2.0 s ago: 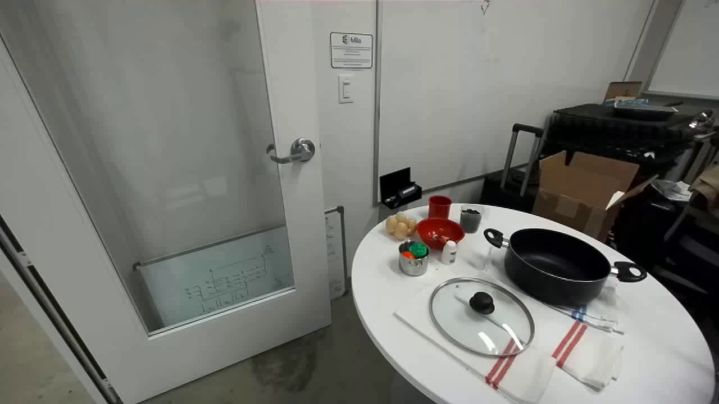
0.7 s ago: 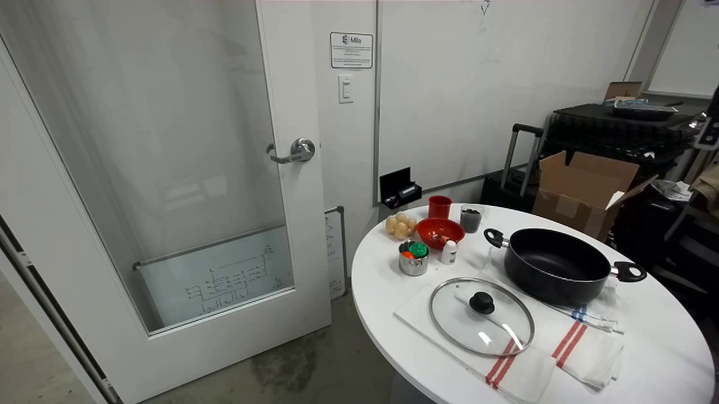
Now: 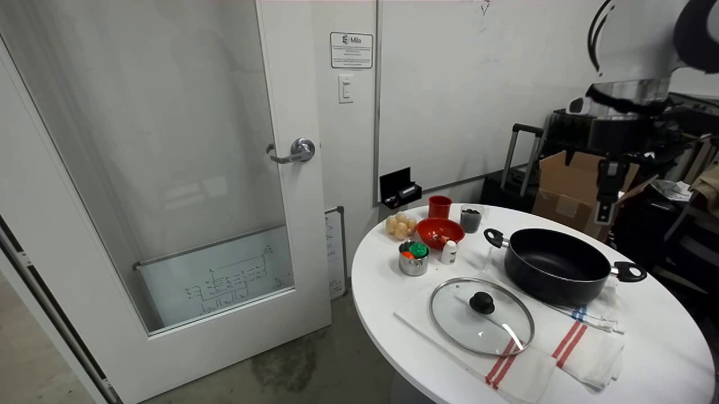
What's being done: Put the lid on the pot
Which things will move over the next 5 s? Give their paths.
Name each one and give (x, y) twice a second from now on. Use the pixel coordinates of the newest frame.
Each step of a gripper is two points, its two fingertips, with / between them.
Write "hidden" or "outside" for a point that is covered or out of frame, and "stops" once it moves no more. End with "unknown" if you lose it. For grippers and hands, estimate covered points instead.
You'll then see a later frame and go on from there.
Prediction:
glass lid with black knob: (482, 316) (482, 316) (482, 316) (482, 316) (482, 316) (482, 316) (482, 316) (482, 310) (481, 297) (482, 272) (498, 248)
gripper: (604, 206)/(601, 221) (548, 236)/(546, 256) (517, 255)/(515, 277) (499, 269)/(497, 291) (492, 286)/(492, 309) (486, 293)/(486, 317) (481, 296)/(481, 311) (480, 296)/(480, 308) (478, 283)/(478, 295) (480, 252)/(479, 262) (494, 226)/(492, 235)

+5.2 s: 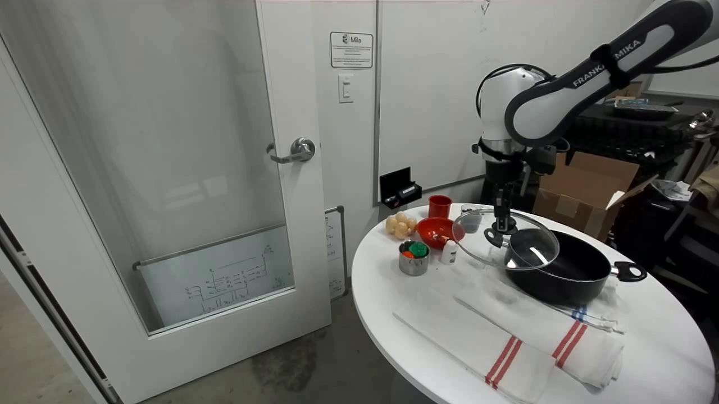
glass lid with black knob: (506, 239) (530, 237) (554, 236) (567, 236) (566, 239) (559, 242) (555, 243) (555, 245) (557, 247) stops
gripper: (505, 221)/(502, 230) (528, 217)/(523, 224) (557, 220)/(549, 225) (572, 220)/(563, 225) (570, 225)/(561, 230) (562, 227)/(553, 231) (560, 230)/(550, 234) (560, 232)/(550, 237) (561, 234)/(551, 238) (564, 238)/(553, 241) (565, 239)/(554, 242)

